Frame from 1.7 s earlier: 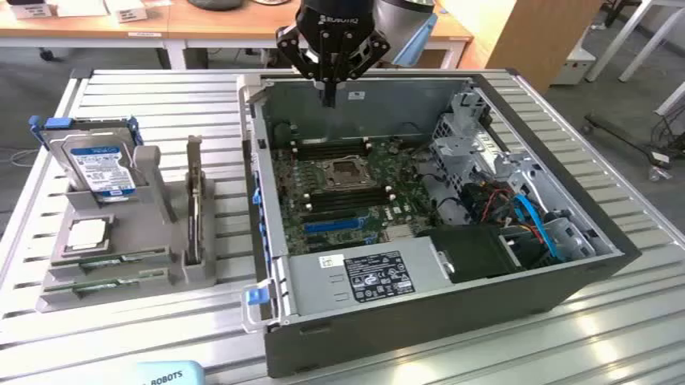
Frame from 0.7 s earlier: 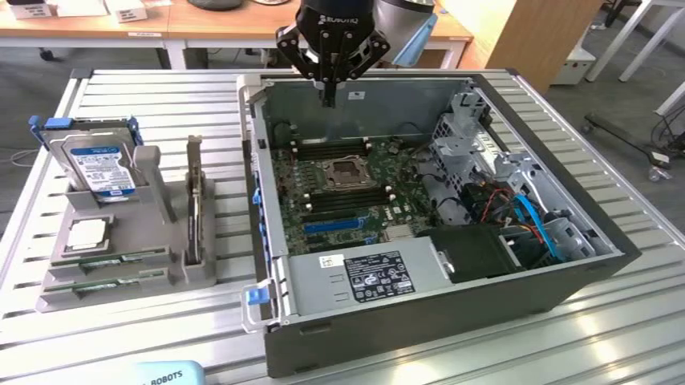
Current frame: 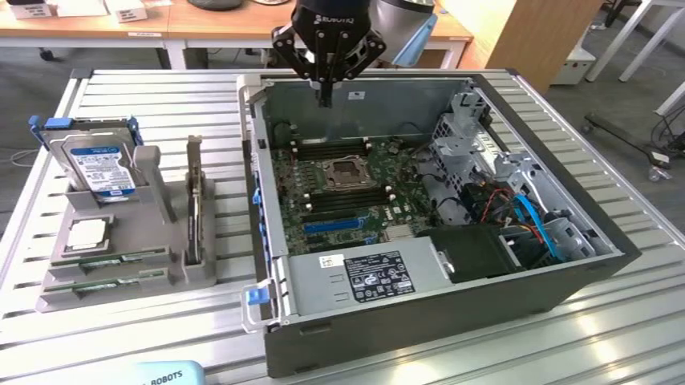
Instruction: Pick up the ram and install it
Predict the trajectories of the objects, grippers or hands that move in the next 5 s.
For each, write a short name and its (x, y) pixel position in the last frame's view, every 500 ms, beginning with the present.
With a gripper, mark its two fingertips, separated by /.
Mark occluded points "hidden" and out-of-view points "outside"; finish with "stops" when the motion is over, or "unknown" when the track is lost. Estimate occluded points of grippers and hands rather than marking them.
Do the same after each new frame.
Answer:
gripper: (324, 103)/(324, 103) (318, 103)/(318, 103) (310, 103)/(310, 103) (301, 103)/(301, 103) (294, 104)/(294, 104) (288, 104)/(287, 104) (281, 104)/(281, 104) (276, 105)/(276, 105) (270, 105)/(269, 105) (263, 106)/(263, 106) (257, 106)/(257, 106)

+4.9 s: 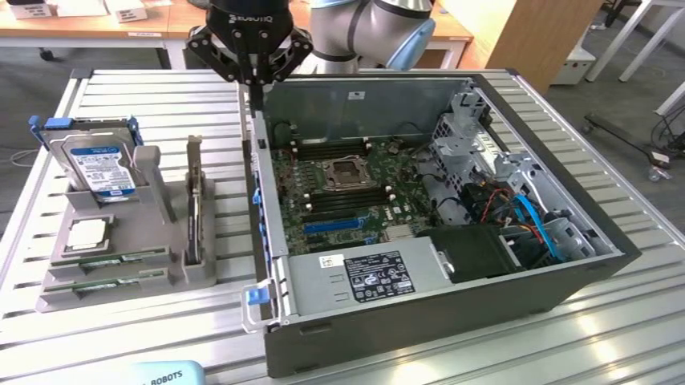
gripper: (258, 106)/(258, 106) (251, 106)/(251, 106) (245, 107)/(245, 107) (238, 107)/(238, 107) (230, 107)/(230, 107) (222, 108)/(222, 108) (214, 108)/(214, 108) (205, 109)/(205, 109) (197, 109)/(196, 109) (188, 110)/(187, 110) (178, 110)/(178, 110)

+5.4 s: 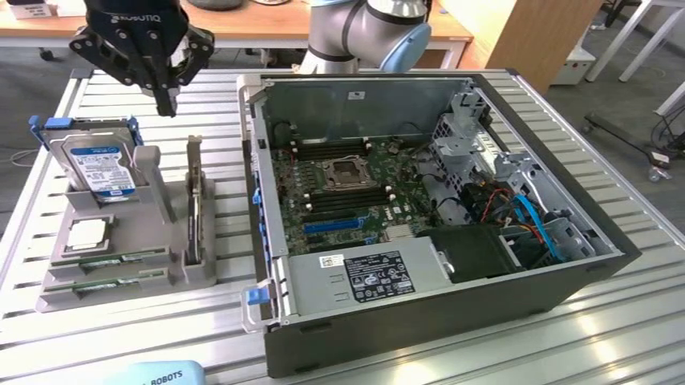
gripper: (170, 111)/(170, 111) (160, 111)/(160, 111) (150, 112)/(149, 112) (139, 112)/(138, 112) (127, 113)/(127, 113) (117, 113)/(117, 113) (106, 114)/(106, 114) (97, 114)/(96, 114) (86, 115)/(86, 115) (76, 115)/(76, 115) (70, 115)/(70, 115)

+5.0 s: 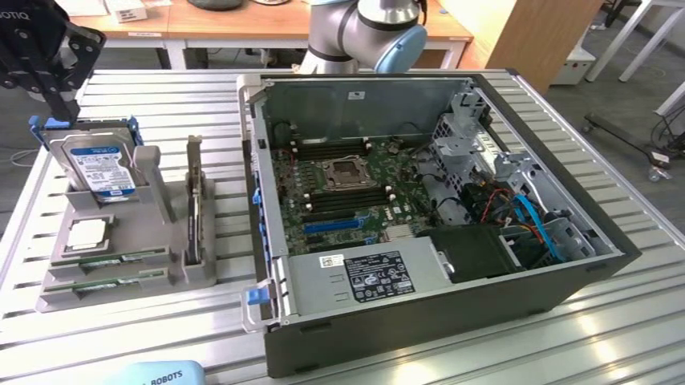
gripper: (70, 115)/(70, 115) (70, 115)/(70, 115) (69, 118)/(69, 118) (67, 124)/(67, 124) (65, 129)/(65, 129) (64, 133)/(63, 133) (61, 139)/(61, 139) (59, 145)/(59, 145) (57, 152)/(56, 152) (54, 159)/(54, 159) (52, 163)/(52, 163)

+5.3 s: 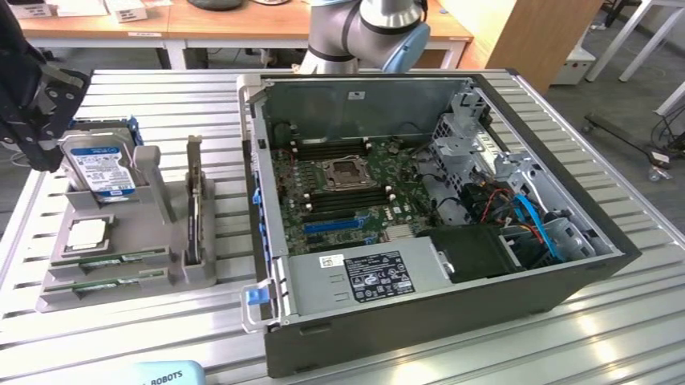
gripper: (52, 163)/(52, 163) (61, 163)/(61, 163) (73, 163)/(72, 163) (86, 162)/(85, 162) stops

